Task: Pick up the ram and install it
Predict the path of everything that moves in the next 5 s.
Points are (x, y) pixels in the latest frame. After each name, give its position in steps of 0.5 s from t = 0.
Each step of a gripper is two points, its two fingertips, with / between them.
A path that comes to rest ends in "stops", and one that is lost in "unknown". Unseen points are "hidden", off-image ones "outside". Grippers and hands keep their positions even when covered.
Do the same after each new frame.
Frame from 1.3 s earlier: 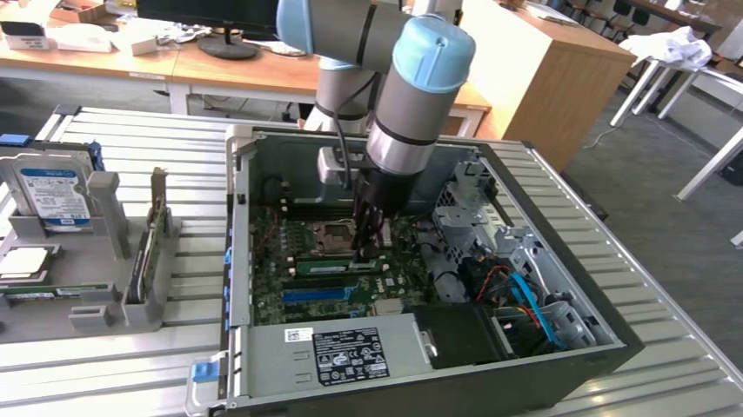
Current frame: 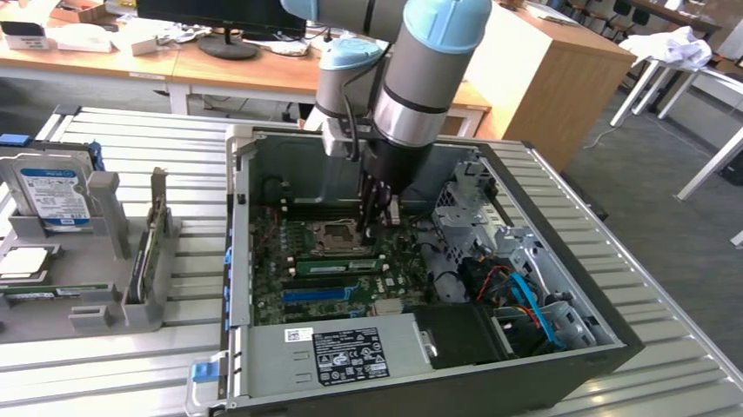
gripper: (363, 233)/(366, 244) (365, 226)/(368, 237) (367, 219)/(370, 231) (369, 211)/(373, 223) (371, 203)/(375, 214) (373, 196)/(377, 207) (374, 193)/(378, 204) stops

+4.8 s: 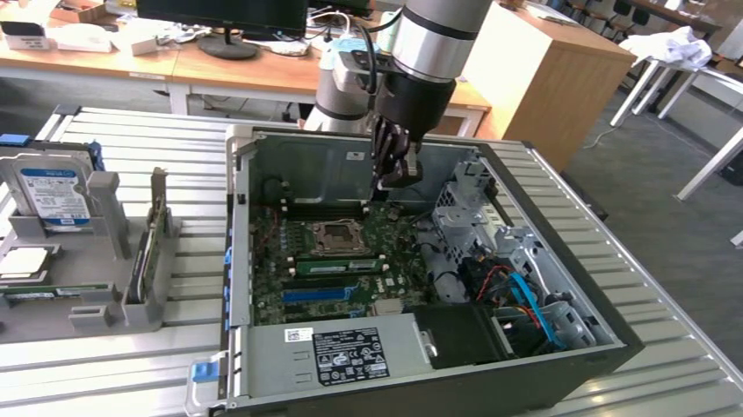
gripper: (376, 198)/(376, 199) (376, 199)/(376, 199) (379, 199)/(379, 199) (383, 200)/(383, 200) (387, 201)/(387, 201) (393, 201)/(393, 202) (396, 202)/(396, 202) (396, 202)/(396, 202) (395, 204)/(395, 204) (394, 207)/(395, 207) (393, 210)/(393, 210)

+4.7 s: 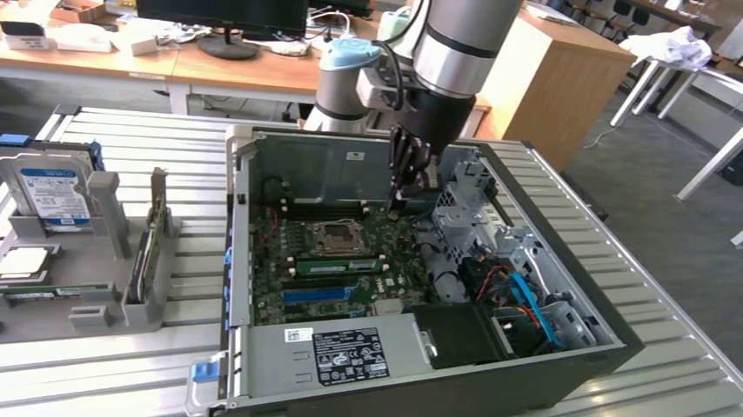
gripper: (394, 208)/(394, 208) (393, 211)/(393, 212) (392, 214)/(392, 215) (391, 217)/(391, 218) (390, 220)/(390, 221) (389, 223)/(389, 224) (388, 226)/(388, 227) (387, 229)/(387, 230) (386, 232)/(386, 233) (385, 235)/(385, 236) (384, 239)/(384, 239)

